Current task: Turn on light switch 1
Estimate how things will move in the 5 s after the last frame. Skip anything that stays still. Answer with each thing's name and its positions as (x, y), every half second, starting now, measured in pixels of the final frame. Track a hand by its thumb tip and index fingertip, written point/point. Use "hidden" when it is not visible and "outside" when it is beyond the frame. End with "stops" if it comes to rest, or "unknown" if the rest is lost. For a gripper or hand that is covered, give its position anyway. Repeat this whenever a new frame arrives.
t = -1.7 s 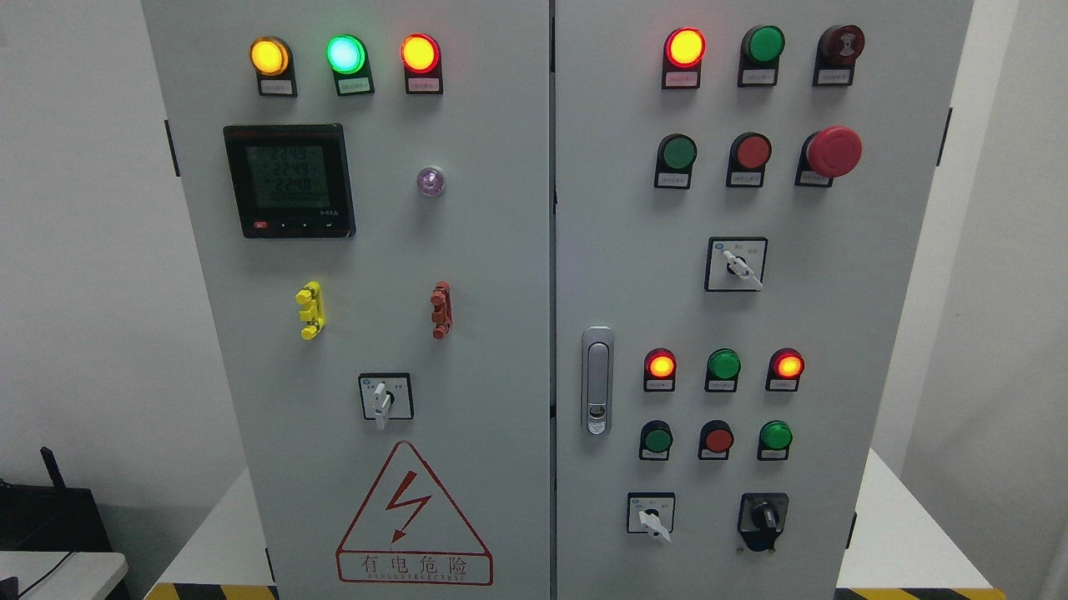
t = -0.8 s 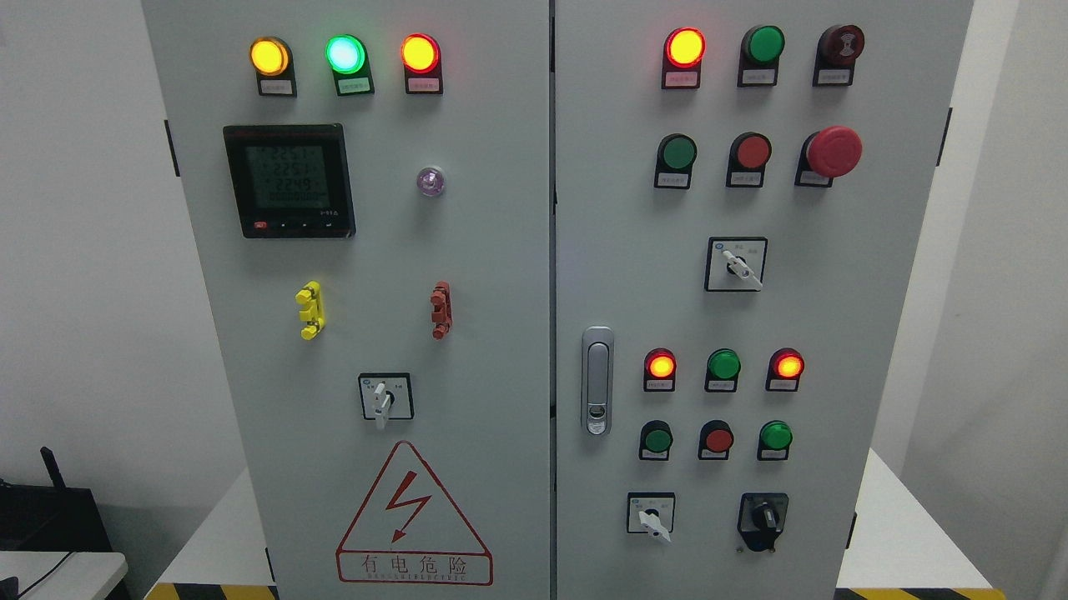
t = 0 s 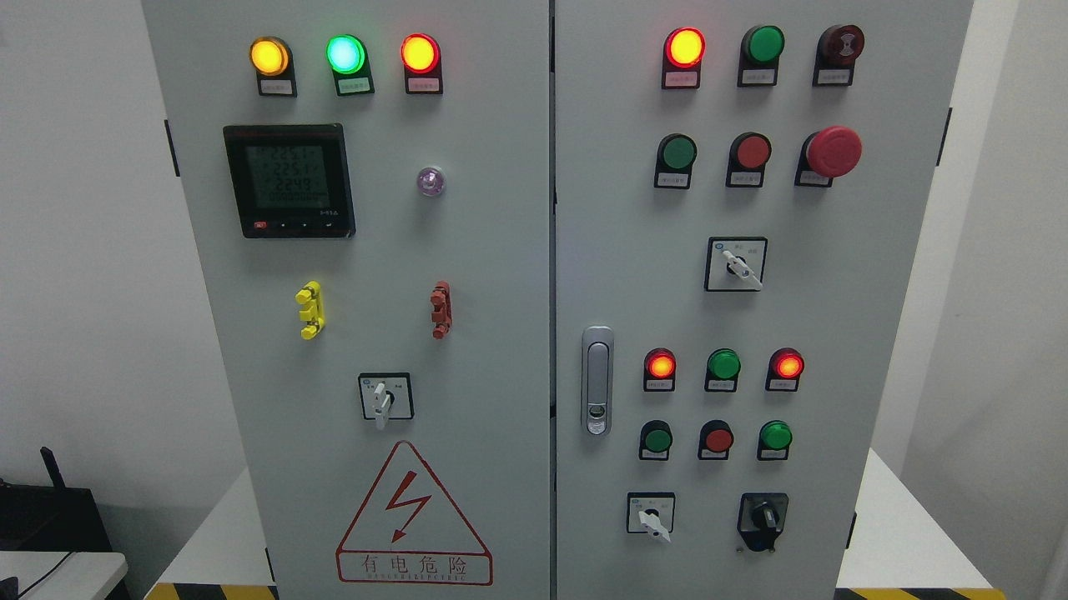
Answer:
five-fingered robot hand: outside outside outside outside outside outside outside (97, 564)/(133, 554) (176, 516)/(192, 521) (250, 468)/(236, 471) (294, 444)/(276, 452)

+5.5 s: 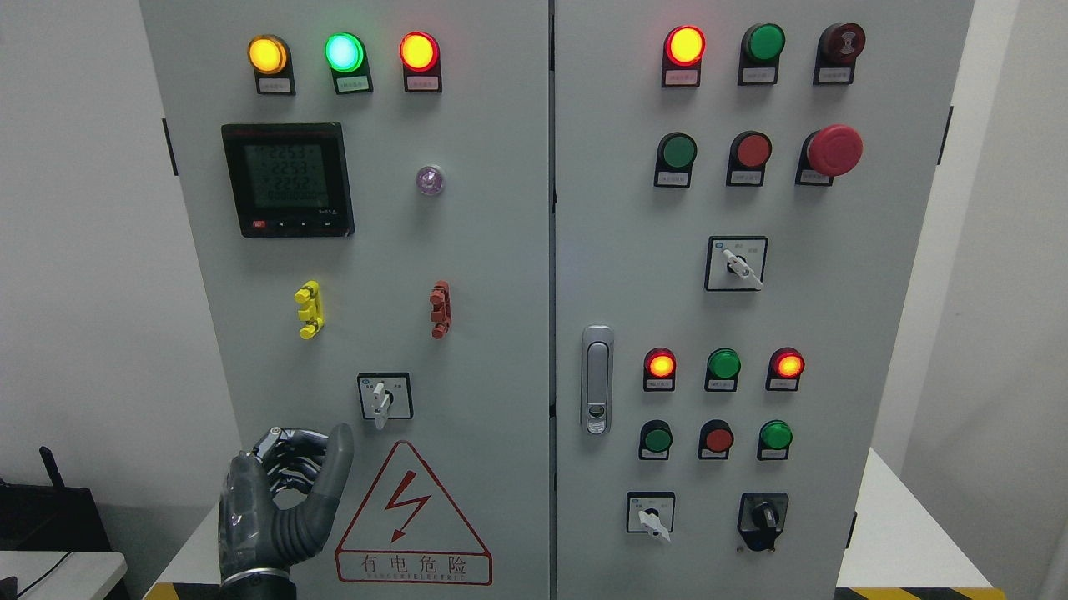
five-fingered robot hand: (344, 427)/(325, 440) (357, 420)/(339, 437) (361, 418)/(343, 435) (370, 412)/(349, 432) (372, 410)/(352, 432) (377, 405)/(358, 427) (381, 401)/(363, 423) (383, 399)/(365, 421) (386, 396)/(367, 419) stops

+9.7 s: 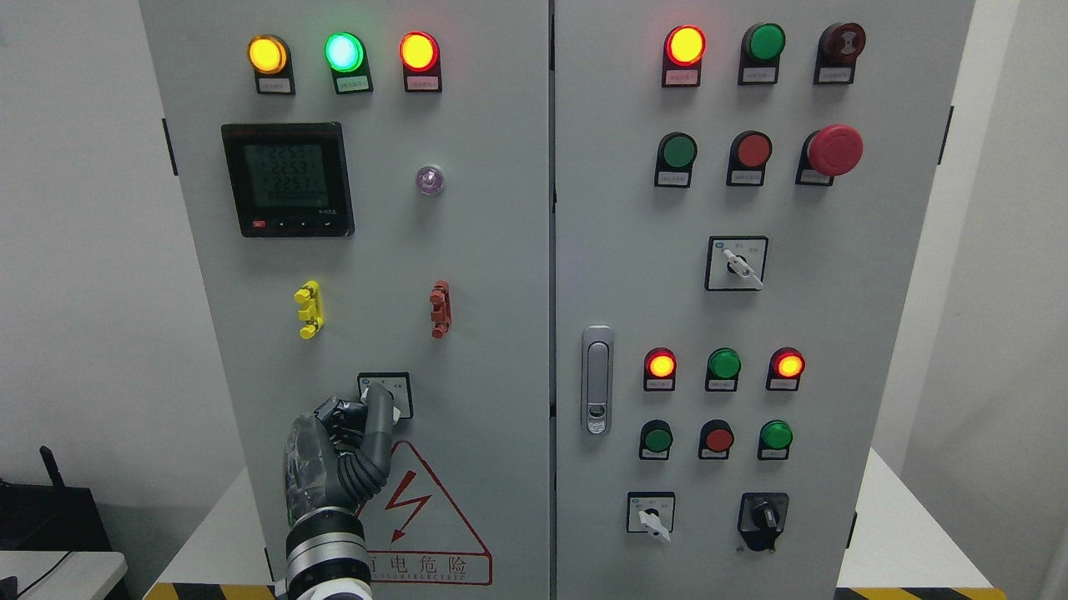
five-fingered robot hand: (377, 388)/(370, 410) (374, 387)/(370, 412) (376, 387)/(367, 414) (387, 387)/(368, 418) (390, 398)/(368, 431) (378, 479)/(356, 496) outside outside outside outside outside

